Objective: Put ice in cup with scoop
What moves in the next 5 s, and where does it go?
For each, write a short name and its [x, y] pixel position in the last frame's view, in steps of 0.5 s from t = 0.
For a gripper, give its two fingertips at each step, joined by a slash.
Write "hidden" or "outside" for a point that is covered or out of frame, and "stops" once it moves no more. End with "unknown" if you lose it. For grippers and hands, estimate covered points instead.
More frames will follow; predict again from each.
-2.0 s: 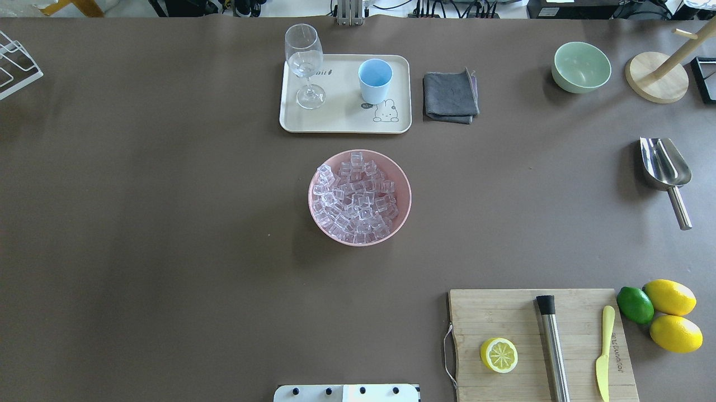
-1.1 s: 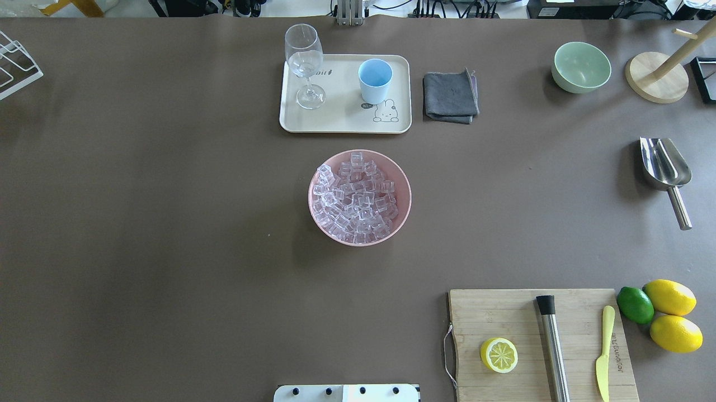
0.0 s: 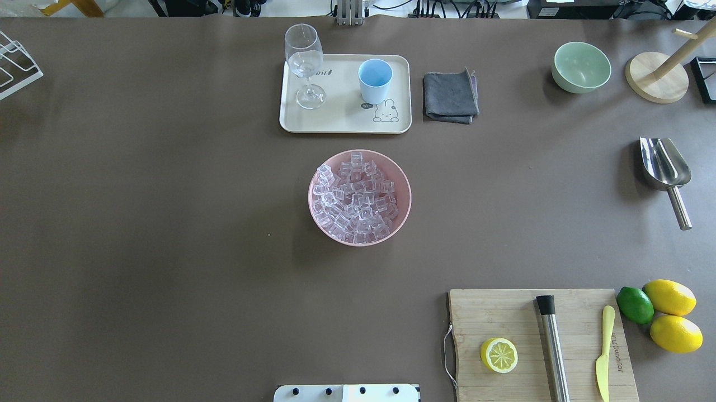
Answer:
metal scoop: [667, 174] [667, 174] [667, 174] [667, 174] [667, 174] [667, 174] [671, 174] [666, 175] [677, 158] [692, 141] [687, 134]
robot's left gripper: outside outside outside outside [59, 133]/[82, 164] [104, 156]/[114, 194] [163, 177]/[158, 220] [206, 191]/[197, 233] [238, 191]/[228, 231] [269, 195]/[259, 235] [287, 188]/[279, 228]
robot's right gripper: outside outside [712, 197]/outside [677, 196]/outside [671, 205]/[709, 210] [665, 211]/[695, 216] [662, 215]/[686, 218] [663, 226]/[672, 227] [683, 212]/[692, 212] outside outside

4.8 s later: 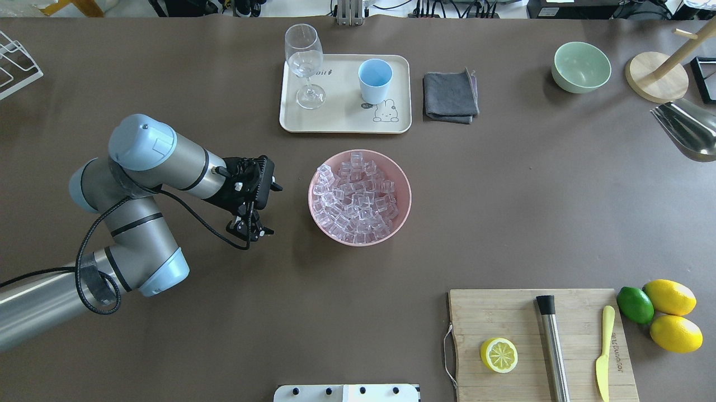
metal scoop: [696, 136] [678, 132] [627, 137] [546, 153] [481, 174] hidden hidden [417, 180] [410, 183] [406, 185] hidden
robot's left gripper: [279, 193]/[270, 233] [296, 183]/[288, 223] [300, 179]/[294, 218] [299, 178]/[293, 217] [306, 178]/[300, 216] [305, 182]/[301, 219] [307, 186]/[305, 224] [312, 191]/[310, 228] stops
robot's right gripper: outside outside [664, 179]/[669, 171] [589, 186]/[593, 175] [550, 190]/[553, 178] [514, 186]/[516, 173] [481, 178]/[482, 165] [461, 182]/[462, 169] [458, 186]/[458, 174] [451, 189]/[451, 178] [444, 192]/[444, 180]

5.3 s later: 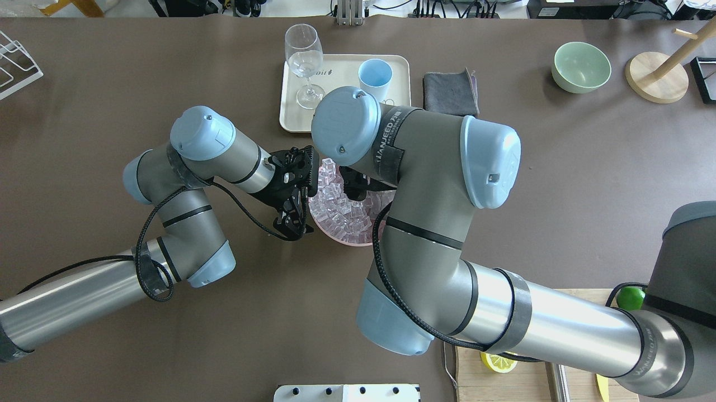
metal scoop: hidden hidden hidden [381, 189] [379, 187] [378, 187] [380, 186] [382, 179] [386, 166] [409, 139] [435, 102]
clear ice cube: [327, 168] [326, 166] [326, 164] [325, 163] [324, 162] [317, 157] [297, 143] stops
clear ice cube: [319, 213] [317, 215] [314, 216] [312, 218] [311, 220] [310, 221] [310, 222] [310, 223] [310, 223] [308, 242] [307, 260]
robot's left gripper: [315, 192]/[312, 230] [315, 192]/[312, 230] [315, 192]/[312, 230] [315, 192]/[312, 230] [315, 192]/[312, 230] [315, 192]/[312, 230] [315, 192]/[313, 230] [315, 192]/[313, 230] [315, 192]/[312, 230] [303, 196]/[300, 235] [297, 193]/[294, 232]
robot's right gripper: [446, 195]/[446, 183] [447, 199]/[448, 188] [447, 203]/[448, 192] [438, 204]/[440, 194] [436, 209]/[439, 199] [431, 210]/[434, 201] [435, 216]/[439, 206] [429, 215]/[435, 206] [438, 200]/[444, 192] [463, 167]/[471, 161] [468, 126]/[476, 121]

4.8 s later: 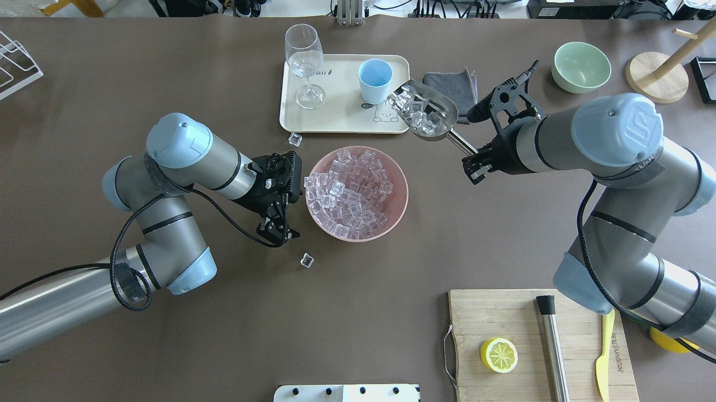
metal scoop: [431, 115] [439, 89] [431, 85] [422, 83] [414, 82] [413, 84] [412, 86] [470, 72] [542, 78] [629, 111] [703, 142]
robot's left gripper: [301, 195]/[297, 234] [286, 196]/[282, 236] [270, 195]/[268, 238] [246, 189]/[249, 230] [212, 186]/[229, 220] [163, 177]/[193, 197] [57, 135]/[102, 143] outside outside outside outside
robot's right gripper: [470, 145]/[477, 139] [461, 111]/[469, 106] [454, 109]/[461, 103] [450, 109]/[457, 102] [451, 109]/[457, 102] [453, 109]/[459, 102] [465, 92]/[471, 85] [510, 76]/[517, 70] [593, 132]/[602, 128] [699, 178]/[710, 176] outside

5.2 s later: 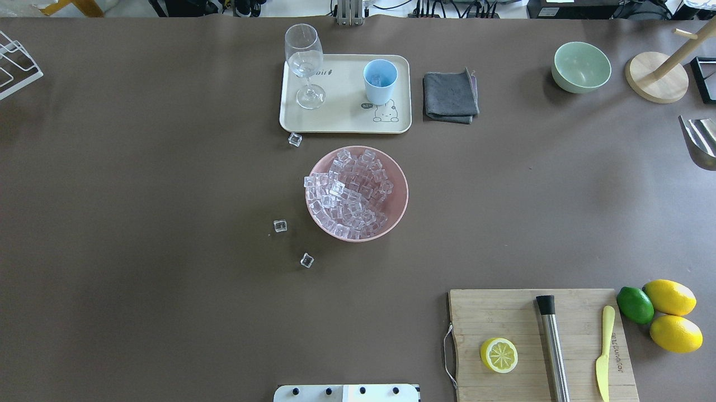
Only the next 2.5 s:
metal scoop: [714, 150] [702, 164] [696, 173] [694, 180] stops
robot's right gripper: outside [715, 206]/outside [710, 212]/outside [707, 217]/outside [705, 214]/outside outside

